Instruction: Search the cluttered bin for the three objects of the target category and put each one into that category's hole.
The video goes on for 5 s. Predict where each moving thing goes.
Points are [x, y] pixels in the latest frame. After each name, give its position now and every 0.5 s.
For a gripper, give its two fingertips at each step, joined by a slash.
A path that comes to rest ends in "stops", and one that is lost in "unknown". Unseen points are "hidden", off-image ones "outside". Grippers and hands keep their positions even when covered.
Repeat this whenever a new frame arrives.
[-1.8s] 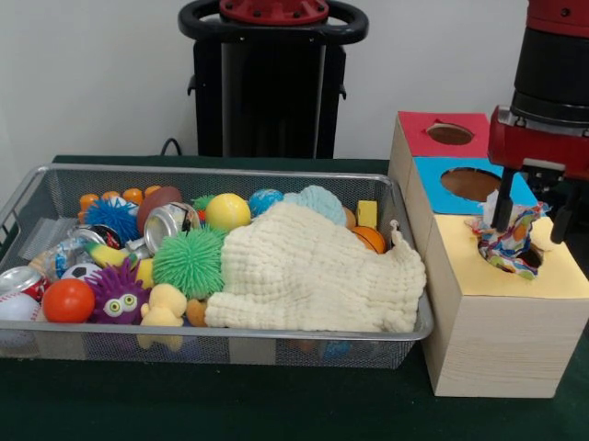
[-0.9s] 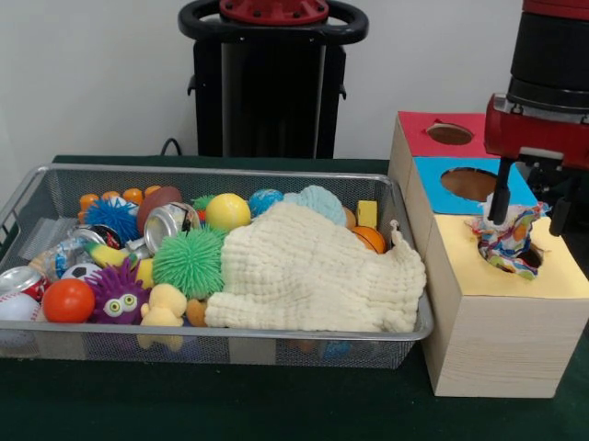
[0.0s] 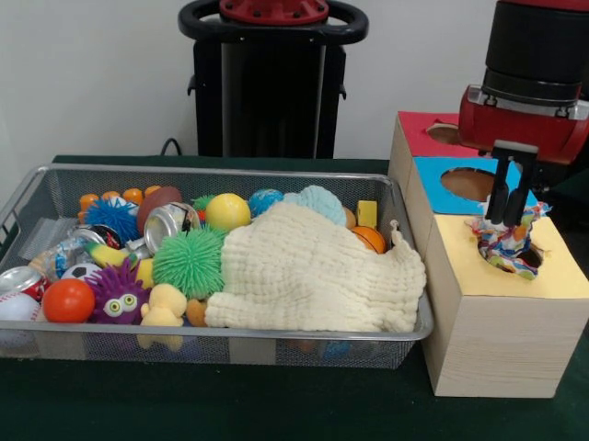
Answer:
crumpled colorful paper: [510, 235] [510, 235] [510, 236] [510, 237] [510, 236] [510, 234] [510, 238] [509, 250] [507, 262] [505, 263] [506, 257]
gripper: [490, 223]/[490, 223] [493, 216]/[493, 216] [488, 214]/[488, 214] [475, 215]/[475, 215] [482, 216]/[482, 216] [502, 214]/[502, 214] [498, 234]/[498, 234] [490, 267]/[490, 267] [485, 287]/[485, 287] [485, 296]/[485, 296] [509, 262]/[509, 262]

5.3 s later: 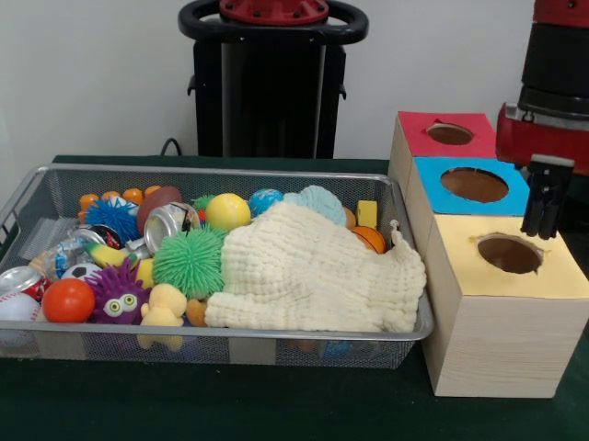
gripper: [524, 237]/[524, 237] [538, 216]/[538, 216] [537, 185]/[537, 185] [488, 151]/[488, 151] [381, 136]/[381, 136] [299, 158]/[299, 158] [275, 205]/[271, 204] [317, 219]/[275, 209] [323, 228]/[282, 218] [326, 239]/[286, 229] [340, 246]/[301, 236]

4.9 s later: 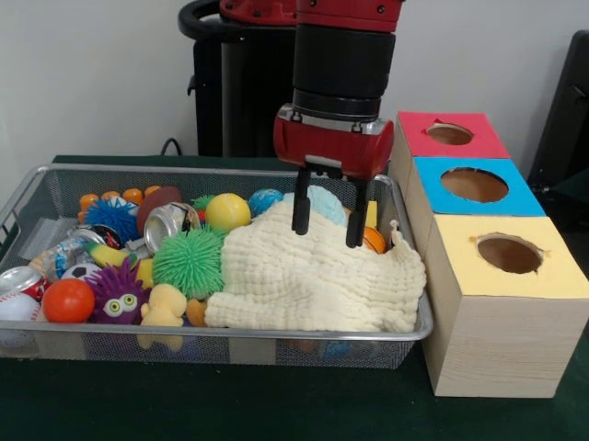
cream cloth: [313, 274] [313, 274] [313, 274] [313, 274] [313, 274] [313, 274] [312, 275] [310, 276] [308, 276] [305, 276] [263, 272]
gripper: [336, 241]/[297, 232] [352, 259]/[314, 250] [362, 271]/[326, 262] [362, 267]/[326, 258] [342, 267]/[307, 256] [324, 271]/[290, 260] [318, 279]/[286, 268] [302, 284]/[272, 272] [292, 282]/[291, 281] [297, 284]/[297, 284] [255, 267]/[255, 267]

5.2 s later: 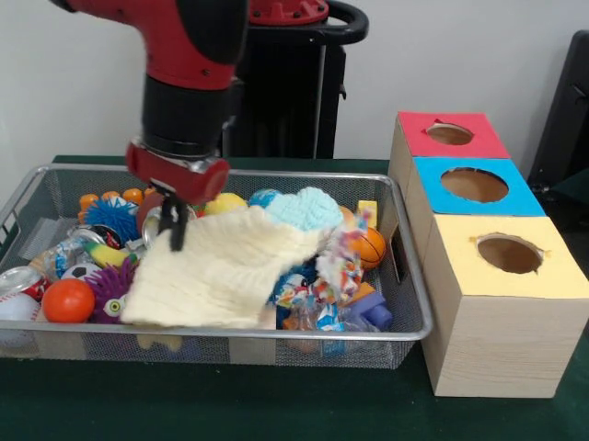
cream cloth: [214, 267] [197, 258] [193, 253] [193, 251] [186, 244] [145, 213] [112, 191] [112, 189] [116, 196] [117, 204] [115, 204]
crumpled white and multicolored paper: [331, 265] [342, 272] [346, 276] [346, 276] [350, 277] [359, 280] stops
blue spiky ball with eyes: [283, 293] [279, 293] [278, 293] [278, 293] [276, 292] [270, 288] [253, 272] [245, 272] [245, 275] [256, 286] [260, 290]
gripper: [166, 244]/[166, 244] [128, 227]/[128, 227] [155, 225]/[155, 225] [157, 218]/[157, 218] [146, 197]/[146, 197] [109, 171]/[109, 171] [88, 143]/[88, 143] [88, 132]/[88, 132] [98, 139]/[98, 139] [119, 149]/[92, 137] [121, 146]/[94, 134]

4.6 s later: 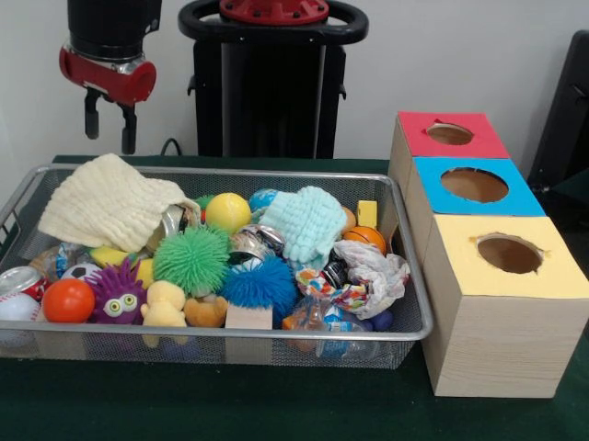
gripper: [120, 148]/[93, 137] [126, 144]/[99, 133] [167, 148]/[137, 137] [222, 157]/[190, 148] [290, 183]/[257, 176] [333, 212]/[302, 203] [337, 235]/[309, 223] [335, 242]/[308, 228] [336, 244]/[310, 230] [350, 248]/[323, 233] [347, 253]/[319, 238]

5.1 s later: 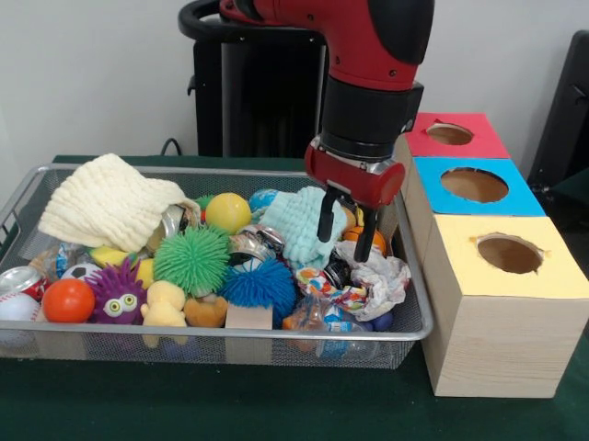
crumpled white and multicolored paper: [360, 281] [360, 281] [364, 284] [369, 284] [376, 278] [381, 275] [377, 287] [377, 287] [377, 287] [381, 289] [385, 290]
gripper: [347, 253]/[319, 238] [340, 274]/[313, 258] [345, 288]/[320, 273] [351, 292]/[326, 276] [364, 285]/[338, 269] [383, 268]/[355, 253] [374, 268]/[347, 252] [374, 269]/[346, 253] [370, 275]/[343, 259] [371, 291]/[346, 275] [387, 300]/[360, 285]

